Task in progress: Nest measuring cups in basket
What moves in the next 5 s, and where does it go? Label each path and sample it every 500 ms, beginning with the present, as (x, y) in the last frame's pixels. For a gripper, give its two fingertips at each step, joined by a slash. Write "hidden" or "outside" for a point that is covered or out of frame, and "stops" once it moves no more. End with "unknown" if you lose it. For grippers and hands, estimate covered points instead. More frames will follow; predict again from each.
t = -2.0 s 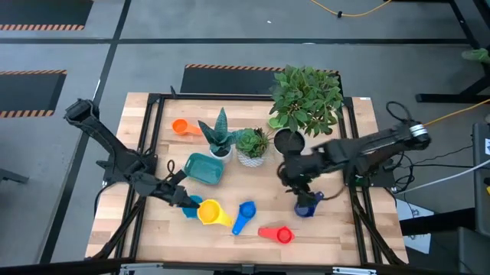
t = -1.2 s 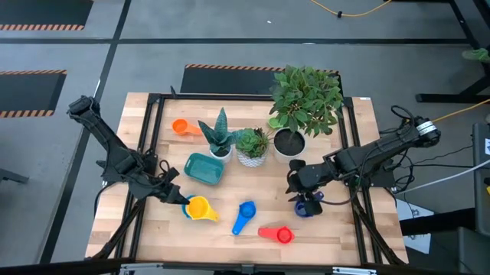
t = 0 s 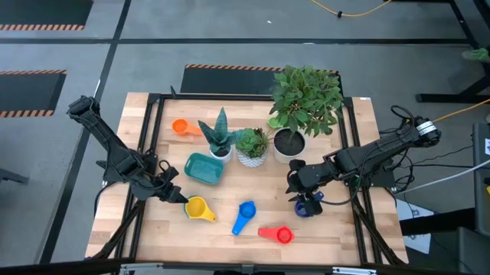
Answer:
navy blue measuring cup: (308, 205) (308, 205) (308, 205) (308, 205) (308, 205) (307, 205) (305, 204) (289, 201) (278, 193) (263, 196) (246, 196)
robot's left gripper: (187, 202)/(188, 202) (187, 202)/(189, 202) (192, 193)/(193, 194) (194, 190)/(195, 191) (194, 190)/(195, 191) (194, 190)/(195, 191) (194, 188)/(195, 190) (195, 184)/(196, 185) (197, 178)/(198, 179) (205, 179)/(206, 180) (213, 182)/(214, 183)
robot's right gripper: (289, 201)/(287, 194) (289, 201)/(287, 194) (295, 200)/(293, 193) (304, 194)/(305, 187) (302, 200)/(303, 194) (302, 200)/(302, 195) (301, 198)/(301, 198) (285, 195)/(285, 195) (276, 184)/(276, 184) (261, 188)/(261, 188) (245, 187)/(245, 186)

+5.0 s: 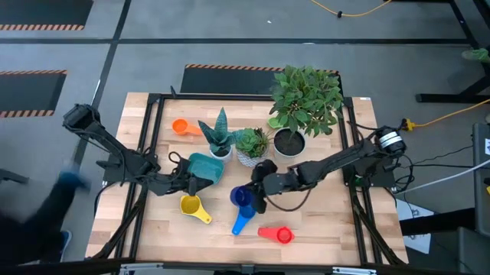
navy blue measuring cup: (246, 196) (240, 183) (239, 183) (239, 182) (239, 182) (240, 182) (241, 182) (243, 183) (244, 184) stops
robot's left gripper: (213, 182)/(214, 183) (214, 181)/(215, 182) (219, 179)/(220, 180) (222, 179)/(223, 179) (223, 178)/(223, 179) (223, 178)/(223, 178) (223, 176)/(223, 177) (233, 182)/(234, 183) stops
robot's right gripper: (245, 187)/(245, 186) (238, 175)/(238, 175) (238, 173)/(239, 172) (238, 173)/(239, 172) (238, 173)/(239, 172) (239, 173)/(239, 172) (241, 173)/(241, 173) (243, 174)/(243, 173) stops

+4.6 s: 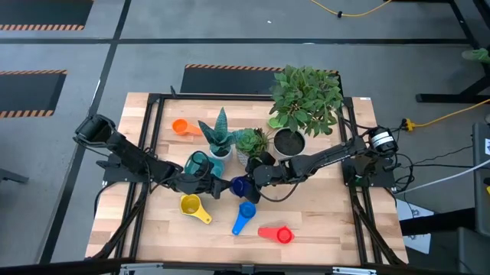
navy blue measuring cup: (245, 186) (245, 186) (244, 186) (244, 186) (244, 186) (244, 188) (243, 190) (233, 196) (209, 200) (200, 201) (195, 207)
robot's left gripper: (233, 183)/(234, 184) (233, 185)/(234, 186) (233, 185)/(234, 187) (233, 187)/(234, 188) (233, 185)/(234, 185) (233, 185)/(233, 185) (232, 186)/(232, 186) (219, 198)/(219, 198) (195, 195)/(195, 195) (189, 196)/(189, 196) (184, 203)/(184, 203)
robot's right gripper: (244, 178)/(244, 178) (244, 177)/(244, 177) (243, 176)/(244, 176) (243, 176)/(244, 176) (244, 176)/(244, 175) (242, 177)/(243, 175) (243, 177)/(245, 173) (258, 177)/(259, 173) stops

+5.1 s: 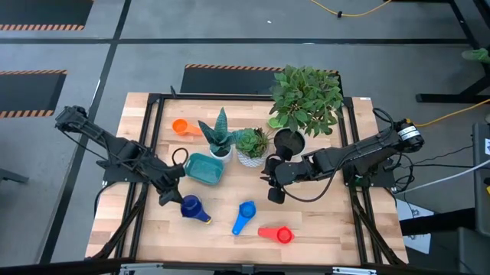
robot's left gripper: (184, 203)/(184, 203) (184, 203)/(184, 203) (185, 201)/(185, 202) (184, 198)/(185, 200) (190, 188)/(191, 191) (197, 167)/(200, 171) (197, 135)/(201, 139) (184, 113)/(189, 116) (178, 109)/(183, 111) (181, 115)/(186, 117) (185, 119)/(189, 121)

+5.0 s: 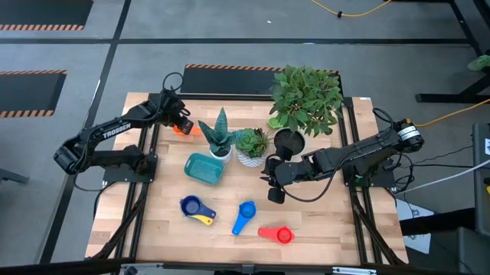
orange measuring cup: (186, 128) (186, 128) (186, 128) (186, 128) (187, 126) (190, 125) (194, 126) (191, 129) (189, 146) (196, 164) (202, 194)
robot's left gripper: (185, 119)/(189, 121) (174, 115)/(179, 118) (175, 119)/(179, 122) (176, 120)/(180, 123) (178, 121)/(179, 121) (177, 121)/(177, 121) (182, 123)/(182, 123) (181, 126)/(181, 126) (181, 142)/(181, 142) (193, 155)/(193, 155) (198, 189)/(198, 189)
robot's right gripper: (261, 178)/(262, 173) (261, 178)/(262, 173) (261, 178)/(262, 173) (261, 178)/(262, 173) (262, 178)/(263, 173) (274, 175)/(275, 170) stops

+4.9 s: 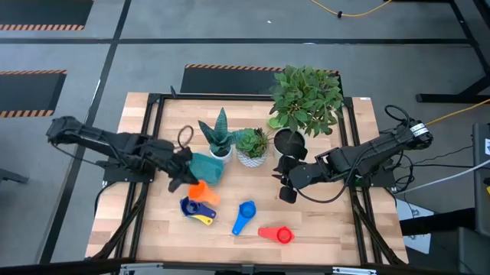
orange measuring cup: (203, 192) (197, 200) (194, 204) (194, 204) (195, 205) stops
robot's left gripper: (199, 183)/(199, 183) (192, 194)/(192, 194) (189, 193)/(189, 194) (188, 194)/(188, 194) (187, 192)/(188, 195) (187, 191)/(188, 195) (187, 198)/(188, 201) (180, 221)/(181, 223) (179, 236)/(179, 237) (194, 238)/(194, 238) (200, 234)/(200, 234)
robot's right gripper: (273, 175)/(275, 171) (273, 175)/(275, 171) (273, 175)/(274, 171) (273, 175)/(274, 171) (273, 175)/(274, 171) (273, 175)/(274, 171) (271, 176)/(272, 171) (246, 190)/(246, 185) (230, 195)/(230, 190) (224, 196)/(224, 191) (217, 200)/(217, 196)

